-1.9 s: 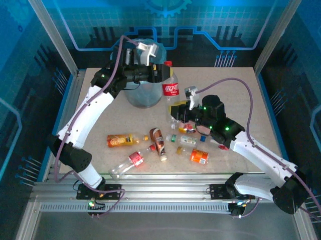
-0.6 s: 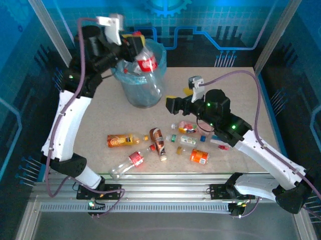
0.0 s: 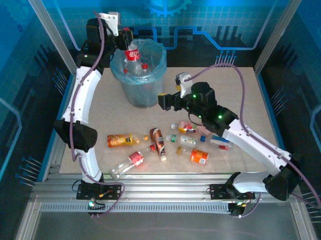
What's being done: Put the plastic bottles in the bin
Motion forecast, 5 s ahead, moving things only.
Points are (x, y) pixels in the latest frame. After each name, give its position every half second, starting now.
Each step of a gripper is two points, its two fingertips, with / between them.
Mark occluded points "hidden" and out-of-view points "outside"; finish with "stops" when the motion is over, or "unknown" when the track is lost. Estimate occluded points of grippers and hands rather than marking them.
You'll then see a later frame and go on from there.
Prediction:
large clear cola bottle with red label: (133, 59) (132, 71) (134, 77) (135, 79) (137, 82) (137, 85) hidden hidden hidden (137, 86) (137, 86)
robot's left gripper: (124, 32)/(129, 33) (128, 46)/(132, 47) (130, 55)/(134, 56) (131, 57)/(135, 58) (132, 61)/(136, 63) (126, 50)/(138, 53) (144, 53)/(156, 64) (139, 106)/(151, 114) (104, 119)/(119, 117) (86, 113)/(102, 110) (77, 112)/(94, 108)
robot's right gripper: (160, 95)/(176, 88) (156, 96)/(172, 88) (156, 97)/(171, 90) (156, 99)/(172, 91) (156, 101)/(171, 93) (159, 100)/(175, 93) (190, 95)/(207, 93) (170, 132)/(183, 125) (140, 157)/(155, 150) (120, 169)/(138, 170) (122, 160)/(137, 168)

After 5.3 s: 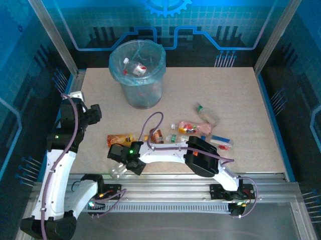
clear cola bottle with red label: (132, 162) (143, 146) (154, 131) (163, 121) (171, 116) (167, 101) (145, 71) (128, 51) (131, 65) (131, 73) (132, 80)
robot's left gripper: (77, 111)/(94, 107) (76, 107)/(93, 103) (88, 90)/(102, 88) (138, 83)/(149, 85) (173, 87)/(180, 91) (176, 83)/(178, 84) (151, 56)/(155, 57) (116, 19)/(122, 20) (127, 39)/(132, 40) (129, 55)/(133, 55) (126, 55)/(134, 56)
robot's right gripper: (124, 160)/(137, 168) (128, 160)/(136, 165) (139, 142)/(148, 143) (173, 116)/(181, 114) (172, 121)/(176, 114) (170, 122)/(178, 110) (174, 109)/(190, 96) (174, 108)/(190, 95) (170, 110)/(185, 97) stops

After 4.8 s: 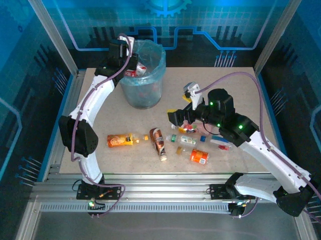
clear cola bottle with red label: (131, 77) (133, 83) (134, 83) (134, 86) (135, 88) hidden (135, 89) (135, 89) (135, 89) (135, 89) hidden
pink bottle with white cap: (193, 128) (193, 128) (193, 128) (193, 128) (193, 128) (193, 128) (193, 128) (193, 128) (192, 126) (190, 122) (188, 112)
robot's left gripper: (127, 55)/(134, 56) (128, 56)/(132, 57) (134, 50)/(138, 51) (136, 70)/(137, 70) (131, 60)/(138, 60) (135, 68)/(149, 78) (162, 100)/(166, 118) (164, 105)/(166, 124) (164, 106)/(166, 124) (162, 103)/(164, 118) (157, 84)/(164, 98)
robot's right gripper: (168, 110)/(183, 97) (168, 110)/(183, 97) (168, 110)/(183, 97) (168, 111)/(183, 97) (168, 110)/(183, 97) (174, 112)/(187, 100) (191, 125)/(198, 110) (196, 130)/(198, 115) (194, 130)/(195, 118) (192, 127)/(193, 119) (189, 119)/(191, 112)

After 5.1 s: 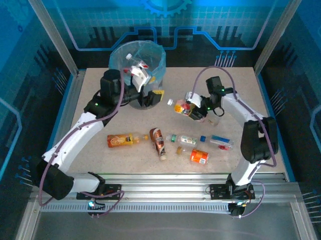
pink bottle with white cap: (188, 110) (184, 107) (180, 103) (172, 91) (157, 68) (142, 44) (134, 55) (134, 66) (136, 72) stops
robot's left gripper: (155, 79)/(163, 91) (146, 60)/(156, 63) (161, 75)/(168, 78) (167, 82)/(170, 84) (160, 67)/(164, 69) (121, 22)/(127, 22) (125, 39)/(131, 40) (128, 51)/(134, 52) (132, 58)/(138, 59) (135, 58)/(140, 59) (139, 56)/(144, 57)
robot's right gripper: (189, 115)/(191, 108) (185, 106)/(188, 99) (177, 108)/(178, 101) (177, 108)/(178, 100) (172, 102)/(178, 88) (173, 86)/(184, 70) (171, 90)/(180, 75) (165, 94)/(174, 79) (164, 98)/(172, 82) stops

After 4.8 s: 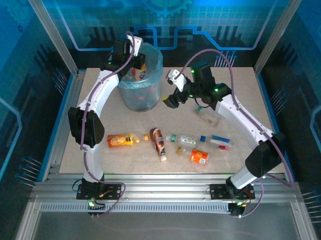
pink bottle with white cap: (137, 73) (140, 72) (142, 71) (144, 71) (144, 71) stops
robot's left gripper: (137, 56)/(142, 58) (140, 55)/(150, 58) (146, 57)/(153, 57) (145, 58)/(154, 57) (145, 61)/(149, 60) (145, 59)/(149, 58) (136, 46)/(145, 46) (161, 88)/(169, 98) (141, 109)/(152, 114) (91, 121)/(103, 115) (84, 127)/(93, 118)
robot's right gripper: (163, 99)/(171, 84) (161, 95)/(169, 79) (162, 95)/(170, 79) (162, 96)/(169, 80) (159, 98)/(166, 83) (160, 98)/(168, 83) (179, 85)/(193, 76) (196, 115)/(210, 110) (170, 148)/(179, 136) (130, 148)/(133, 130) (126, 149)/(126, 133)

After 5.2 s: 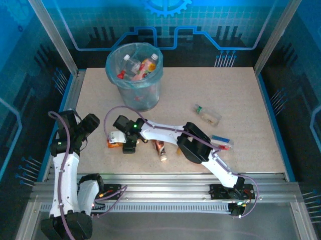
orange juice bottle with yellow cap: (126, 140) (137, 125) (149, 110) (158, 101) (163, 100) (168, 99) (170, 98) (167, 94) (154, 78) (135, 53) (131, 59)
robot's left gripper: (86, 128)/(95, 119) (76, 116)/(86, 108) (82, 95)/(93, 89) (130, 87)/(140, 93) (156, 86)/(166, 99) (150, 80)/(164, 90) (161, 83)/(171, 92) (165, 84)/(172, 90) (139, 50)/(148, 51) (124, 30)/(135, 31) (126, 45)/(136, 48)
robot's right gripper: (127, 150)/(126, 135) (122, 142)/(122, 132) (136, 122)/(140, 113) (157, 106)/(162, 98) (165, 107)/(170, 98) (166, 107)/(170, 99) (162, 110)/(166, 101) (161, 110)/(167, 97) (158, 95)/(172, 76) (162, 85)/(177, 69) (162, 83)/(176, 69)

